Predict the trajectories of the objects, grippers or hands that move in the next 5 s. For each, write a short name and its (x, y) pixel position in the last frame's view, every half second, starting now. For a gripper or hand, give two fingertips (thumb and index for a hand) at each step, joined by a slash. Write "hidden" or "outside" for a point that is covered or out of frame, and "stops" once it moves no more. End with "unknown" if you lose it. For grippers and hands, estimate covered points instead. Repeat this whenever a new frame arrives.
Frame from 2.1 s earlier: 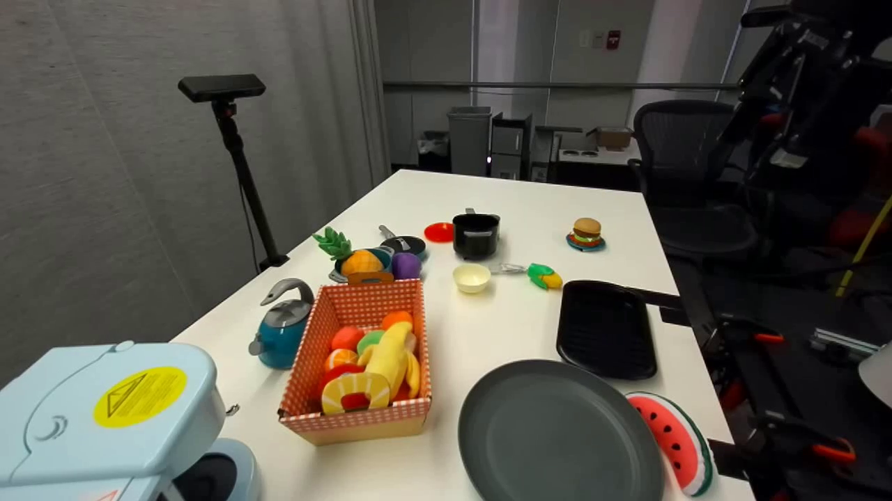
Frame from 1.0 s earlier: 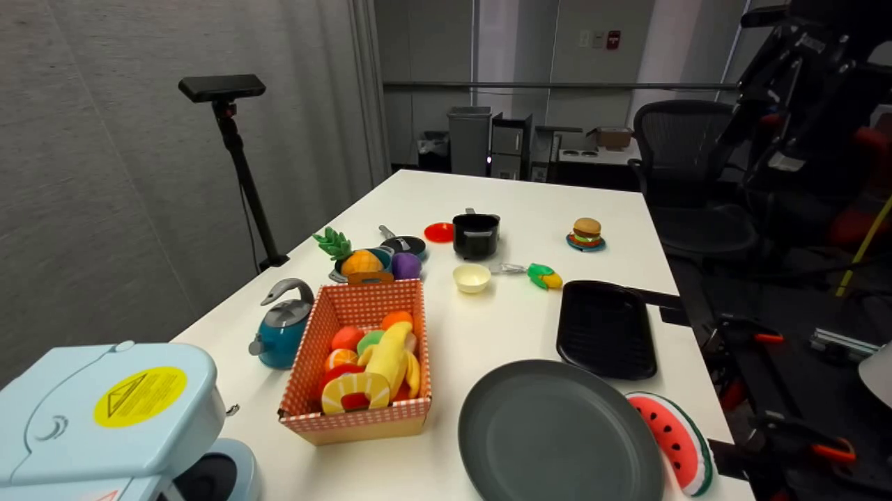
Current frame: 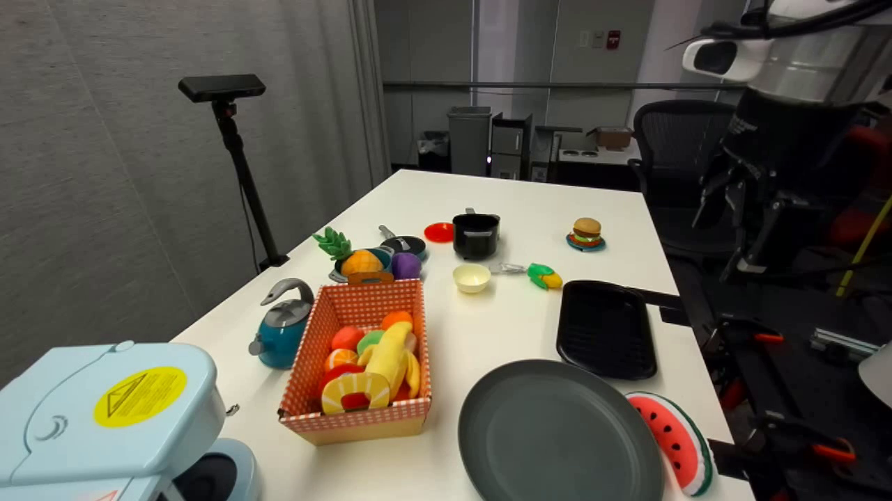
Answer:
black robot gripper: (726, 276)/(697, 231) (698, 328)/(670, 274) (640, 361)/(621, 305) (595, 360)/(587, 311) (561, 347)/(563, 304) (531, 336)/(540, 295) (514, 327)/(524, 288) (503, 314)/(516, 280) (496, 307)/(510, 274) (488, 299)/(504, 269) (481, 295)/(499, 266)
human hand: outside outside outside outside (878, 127)/(870, 135) (868, 125)/(859, 135) (859, 123)/(851, 133) (856, 119)/(847, 129) (849, 115)/(840, 124) (842, 111)/(833, 120) (835, 109)/(826, 119)

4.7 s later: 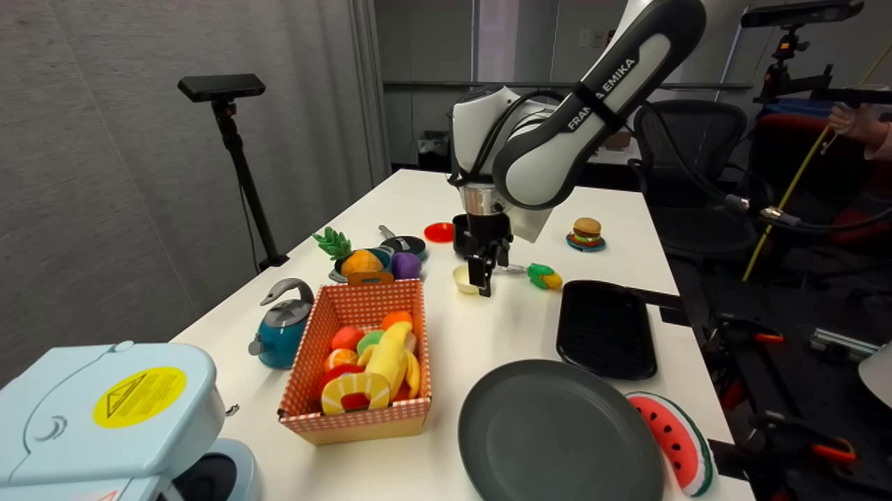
small cream bowl: (471, 278) (471, 278) (471, 278) (473, 279) (475, 280) (478, 281) (481, 281) (470, 301) (504, 317) (541, 333) (578, 349)
black robot gripper: (485, 295)/(502, 266) (478, 295)/(496, 266) (471, 295)/(490, 266) (471, 297)/(488, 272) (473, 299)/(487, 278) (475, 300)/(485, 285) (474, 292)/(478, 287) (466, 313)/(470, 306) (509, 329)/(511, 322) (556, 345)/(556, 337) (604, 360)/(601, 352)
human hand: (839, 109)/(829, 118) (833, 110)/(824, 119) (827, 111)/(819, 121) (825, 113)/(816, 123) (823, 116)/(814, 126) (821, 118)/(811, 128) (833, 120)/(824, 128) (869, 128)/(859, 137) outside outside outside

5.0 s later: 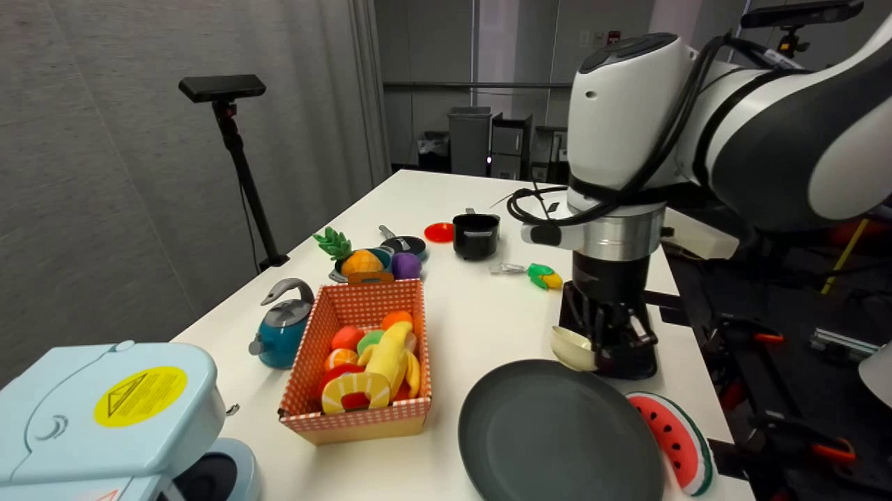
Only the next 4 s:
small cream bowl: (578, 349) (621, 364) (630, 378) (617, 395) (605, 407) stops
black robot gripper: (604, 360)/(601, 352) (652, 375)/(646, 366) (662, 391)/(653, 381) (647, 409)/(639, 399) (636, 423)/(626, 412) (643, 432)/(618, 415) (652, 417)/(609, 390) (661, 403)/(600, 366) (668, 392)/(594, 348)

